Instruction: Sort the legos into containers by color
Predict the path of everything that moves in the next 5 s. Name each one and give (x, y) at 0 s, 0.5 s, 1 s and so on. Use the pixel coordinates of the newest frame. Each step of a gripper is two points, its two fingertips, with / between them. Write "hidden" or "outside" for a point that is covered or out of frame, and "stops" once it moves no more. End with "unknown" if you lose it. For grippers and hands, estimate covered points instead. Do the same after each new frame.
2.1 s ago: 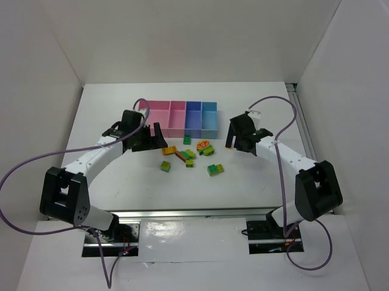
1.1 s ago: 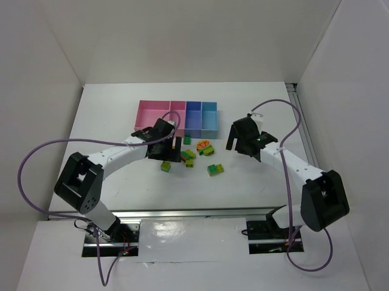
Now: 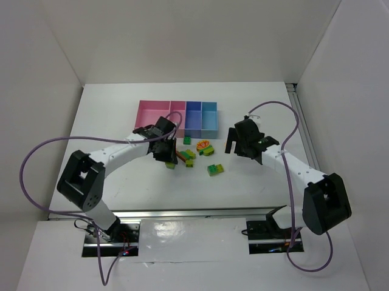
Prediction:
small lime brick: (170, 164) (192, 147) (197, 140) (192, 141) (191, 141) (190, 141) (190, 141) (189, 141) (188, 142) stops
small dark green brick: (170, 166) (189, 149) (193, 139) (196, 142) (196, 142) (195, 143) (194, 142) (194, 142) hidden hidden hidden
robot's left gripper: (168, 161)/(172, 161) (191, 146)/(193, 146) (196, 137)/(198, 136) (195, 139)/(197, 138) (195, 139)/(197, 138) (194, 140)/(196, 139) (192, 139)/(194, 138) (192, 140)/(194, 139) (191, 140)/(193, 139) stops
robot's right gripper: (229, 149)/(249, 152) (206, 152)/(218, 145) (200, 150)/(213, 139) (193, 151)/(203, 141) (194, 148)/(200, 142) (193, 149)/(198, 144) (199, 148)/(199, 148) (191, 153)/(204, 142) (191, 146)/(196, 142) (187, 146)/(198, 137) (187, 146)/(193, 140)

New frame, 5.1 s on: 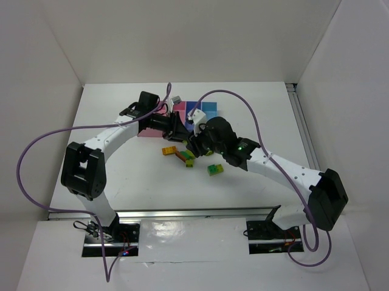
small lime brick: (186, 143) (187, 143) (187, 142) (188, 144) (188, 147) (190, 148) (190, 148) (191, 146) (187, 133) (180, 118) (177, 116)
robot's left gripper: (190, 142)/(192, 141) (190, 143)/(192, 142) (191, 141)/(193, 139) (189, 142)/(191, 141) (184, 144)/(188, 143) (186, 147)/(192, 146) (194, 148)/(195, 148) (194, 147)/(194, 147) (188, 136)/(188, 136) (178, 118)/(178, 118) (175, 113)/(175, 113)
robot's right gripper: (186, 146)/(193, 139) (186, 147)/(192, 141) (188, 145)/(194, 140) (187, 146)/(193, 141) (189, 149)/(195, 145) (192, 150)/(198, 146) (192, 152)/(198, 147) (193, 150)/(199, 146) (194, 145)/(201, 141) (207, 138)/(215, 137) (212, 120)/(220, 120)

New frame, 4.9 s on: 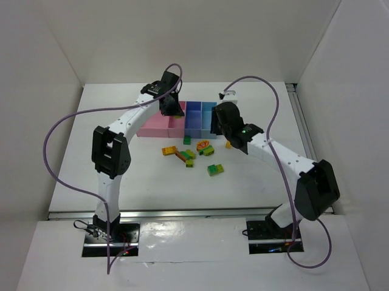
small lime brick: (177, 116) (173, 117) (176, 123) (176, 124) (176, 124) (176, 124) (176, 124) (176, 124) hidden hidden hidden
long lime brick: (216, 170) (216, 170) (216, 170) (216, 170) (216, 170) (216, 170) (216, 169) (216, 168) (216, 164) (208, 147) (205, 142)
small dark green brick: (212, 169) (212, 169) (212, 169) (212, 169) (212, 169) (212, 168) (213, 168) (213, 166) (213, 163) (210, 144) (207, 140)
robot's left gripper: (175, 115)/(175, 115) (172, 116)/(172, 116) (169, 115)/(177, 115) (156, 124)/(170, 123) (155, 141)/(169, 140) (156, 143)/(169, 142) (154, 142)/(173, 142) (160, 139)/(177, 140) (163, 139)/(179, 141) (186, 140)/(195, 147) (198, 142)/(206, 151)
robot's right gripper: (213, 124)/(221, 124) (207, 110)/(214, 111) (201, 111)/(213, 111) (206, 129)/(219, 127) (203, 161)/(215, 157) (207, 169)/(217, 166) (209, 167)/(216, 165) (208, 168)/(216, 165) (209, 164)/(216, 162) (207, 142)/(212, 143) (203, 135)/(205, 138)

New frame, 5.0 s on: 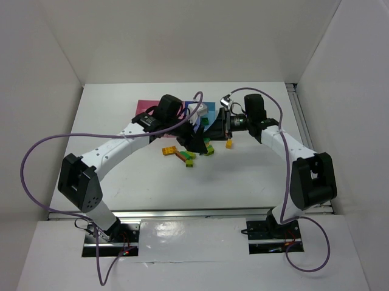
long lime brick: (205, 142) (203, 140) (204, 139) (196, 140) (188, 146) (187, 146) (187, 146) (185, 144) (183, 142) (180, 139) (177, 123)
small dark green brick: (207, 139) (207, 137) (208, 136) (201, 136) (202, 134) (210, 116) (207, 120) stops
robot's left gripper: (198, 142)/(206, 150) (200, 145)/(201, 145) (201, 142)/(201, 142) (194, 143)/(194, 143) (190, 138)/(190, 138) (177, 137)/(186, 139) (173, 142)/(187, 145) (176, 146)/(191, 148) (177, 146)/(188, 148) (173, 137)/(185, 138) (171, 111)/(182, 110)
robot's right gripper: (203, 135)/(204, 138) (204, 134)/(206, 136) (206, 133)/(208, 136) (198, 134)/(200, 137) (199, 136)/(203, 138) (206, 110)/(212, 111) (204, 115)/(213, 117) (207, 109)/(221, 111) (212, 113)/(227, 115) (214, 114)/(229, 116) (216, 117)/(232, 119)

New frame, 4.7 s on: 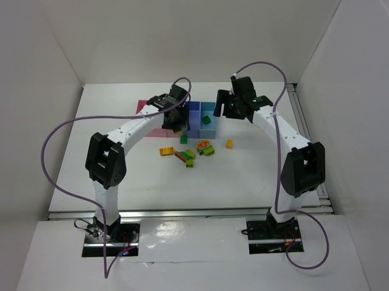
long lime brick: (177, 129) (177, 121) (177, 114) stops
small orange-yellow brick: (229, 144) (229, 144) (229, 144) (229, 144) (229, 144) hidden hidden (191, 118) stops
long orange-yellow brick: (167, 151) (167, 151) (167, 151) (167, 151) (167, 151) (167, 151) (167, 151) (167, 151) (167, 151) (166, 152) (171, 133)
robot's left gripper: (172, 128)/(184, 129) (170, 111)/(184, 110) (162, 106)/(180, 105) (151, 130)/(168, 128) (148, 138)/(165, 136) (136, 152)/(155, 148) (136, 154)/(155, 150) (146, 157)/(163, 155) (155, 151)/(173, 147) (157, 154)/(171, 151) (160, 140)/(171, 138)
robot's right gripper: (215, 114)/(230, 116) (217, 118)/(233, 119) (220, 132)/(235, 134) (221, 143)/(236, 145) (226, 141)/(230, 141) (198, 108)/(203, 108) (186, 112)/(195, 111) (199, 118)/(206, 118) (203, 116)/(217, 116) (204, 118)/(218, 118) (210, 121)/(225, 122)

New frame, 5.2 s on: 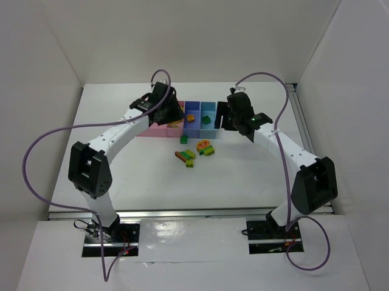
long orange-yellow brick: (175, 121) (192, 108) (192, 113) stops
green and lime brick stack with rounded orange piece: (205, 147) (205, 147) (205, 147) (205, 147) (205, 147) (205, 146) (199, 142) (197, 141) (197, 139) hidden hidden
robot's left gripper: (169, 121)/(180, 118) (185, 106)/(201, 102) (176, 105)/(193, 102) (157, 126)/(172, 121) (155, 125)/(169, 120) (159, 131)/(174, 127) (179, 165)/(195, 161) (185, 157)/(201, 153) (186, 151)/(200, 148) (185, 148)/(199, 145) (182, 146)/(194, 144)
robot's right gripper: (216, 123)/(231, 124) (222, 125)/(238, 127) (208, 139)/(223, 138) (194, 144)/(210, 139) (197, 150)/(212, 145) (199, 148)/(211, 144) (191, 138)/(205, 138) (188, 139)/(200, 142) (188, 136)/(200, 139) (185, 135)/(195, 139) (182, 137)/(190, 142)

